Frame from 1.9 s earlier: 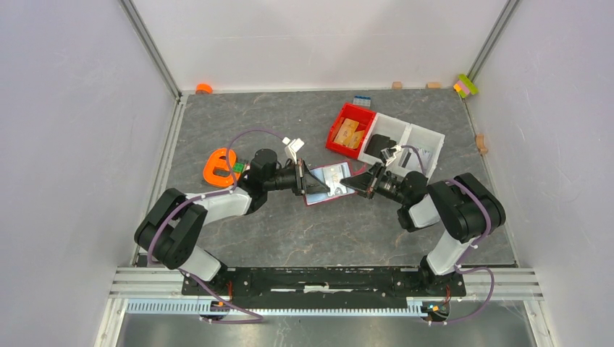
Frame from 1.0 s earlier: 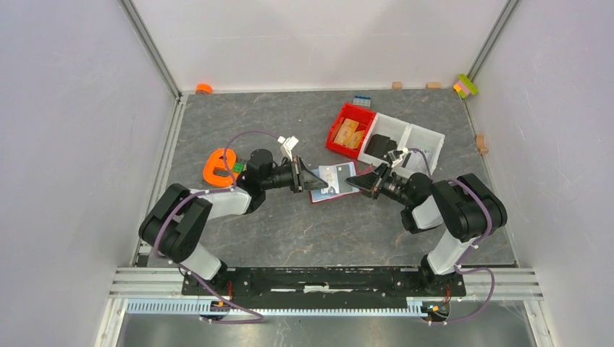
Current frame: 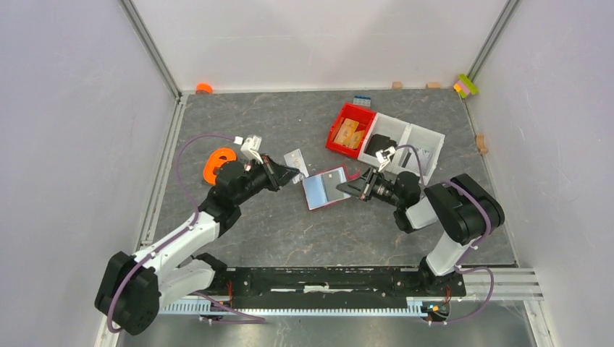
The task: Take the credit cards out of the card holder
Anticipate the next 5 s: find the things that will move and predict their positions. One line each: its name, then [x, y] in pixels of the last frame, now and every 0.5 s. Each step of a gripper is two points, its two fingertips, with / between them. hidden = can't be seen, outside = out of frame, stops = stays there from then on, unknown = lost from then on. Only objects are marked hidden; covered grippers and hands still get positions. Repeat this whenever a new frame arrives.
white credit card: [296, 165] [297, 167] [303, 171] [315, 177] [319, 181] [323, 185] [342, 166] hidden [416, 157] stops
robot's left gripper: [298, 169]/[298, 169] [298, 172]/[298, 172] [302, 174]/[302, 174] [315, 181]/[315, 181] [324, 190]/[324, 190] [325, 191]/[325, 191] [310, 179]/[320, 184] [294, 175]/[311, 179] [297, 178]/[313, 182] stops
robot's right gripper: [338, 186]/[338, 186] [335, 187]/[346, 187] [349, 172]/[368, 170] [338, 182]/[349, 169] [333, 189]/[336, 181] [329, 192]/[329, 192] [339, 175]/[339, 175] [398, 148]/[398, 148] [421, 154]/[421, 154] [408, 156]/[408, 156] [406, 144]/[422, 152]

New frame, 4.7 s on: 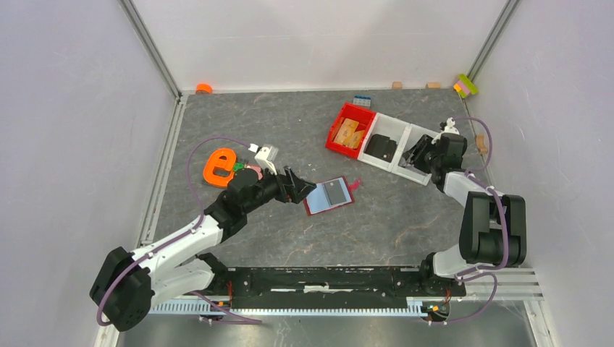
robot's left gripper: [298, 180]/[315, 184] [296, 179]/[314, 182] [290, 186]/[309, 185] [303, 195]/[319, 194] [308, 194]/[320, 193] [313, 196]/[316, 195] [315, 194]/[315, 194] [316, 195]/[316, 195] [313, 196]/[315, 196] stops
robot's right gripper: [405, 154]/[413, 159] [385, 140]/[409, 144] [349, 176]/[368, 173] [348, 188]/[363, 185] [353, 183]/[353, 183] [346, 180]/[346, 180] [338, 185]/[350, 181] [345, 187]/[345, 187] [356, 181]/[378, 177] [363, 183]/[376, 181] [357, 185]/[357, 185]

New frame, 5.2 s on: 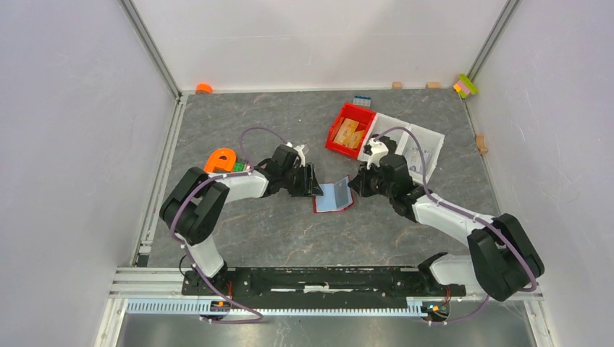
red card holder: [333, 196] [335, 197] [338, 198] [343, 199] [345, 203] [343, 209] [342, 212] [341, 213] [339, 204] [337, 199] [335, 199]
robot's left gripper: [312, 194]/[322, 193] [318, 193]/[325, 192] [322, 193]/[325, 193] [325, 195]/[328, 195] [328, 199]/[330, 199] [332, 199]/[340, 199] [332, 203]/[342, 202] [337, 203]/[337, 203] [336, 194]/[336, 194] [334, 190]/[334, 190] [332, 188]/[332, 188]
robot's right gripper: [349, 183]/[349, 183] [340, 186]/[340, 186] [345, 185]/[365, 180] [342, 198]/[364, 192] [345, 190]/[351, 189] [346, 195]/[346, 195] [345, 197]/[345, 197] [346, 194]/[347, 193] [339, 195]/[352, 187] [333, 203]/[347, 188] [329, 212]/[341, 197]

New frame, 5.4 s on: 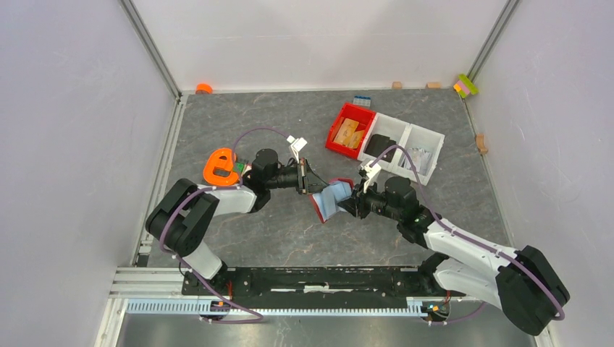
robot's left gripper: [333, 188]/[333, 188] [327, 188]/[330, 189] [330, 187]/[330, 187] [330, 190]/[332, 191] [332, 194]/[333, 195] stops
robot's right gripper: [337, 202]/[340, 200] [346, 193]/[347, 193] [346, 195]/[347, 195] [344, 197]/[344, 197] [341, 200]/[341, 200] [339, 203]/[340, 203] stops

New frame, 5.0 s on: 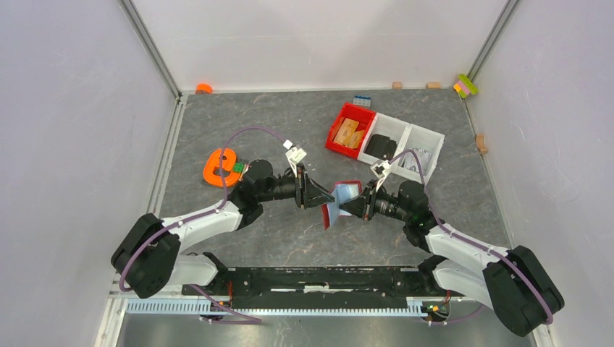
robot's right gripper: [339, 205]/[340, 205] [339, 205]/[339, 205] [338, 205]/[338, 205] [337, 206]/[338, 206] [337, 206]/[337, 206] [338, 207]/[339, 207] [340, 206]/[340, 206] [339, 207]/[340, 206] [331, 214]/[342, 202] stops

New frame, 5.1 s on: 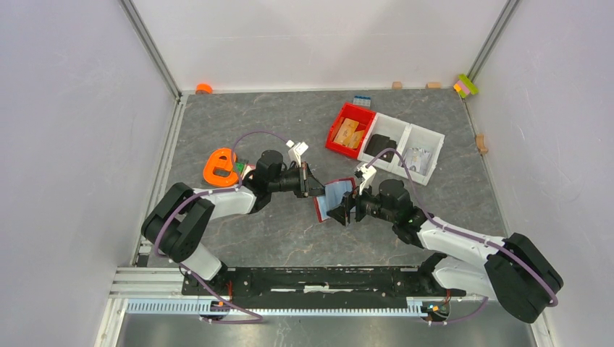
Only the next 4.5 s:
robot's right gripper: [328, 212]/[340, 200] [331, 209]/[339, 201] [330, 209]/[346, 196] [343, 192]/[356, 183] [323, 217]/[337, 203] [322, 214]/[333, 204] [325, 212]/[335, 204] [329, 208]/[345, 197] [334, 205]/[354, 194] [334, 204]/[354, 193]

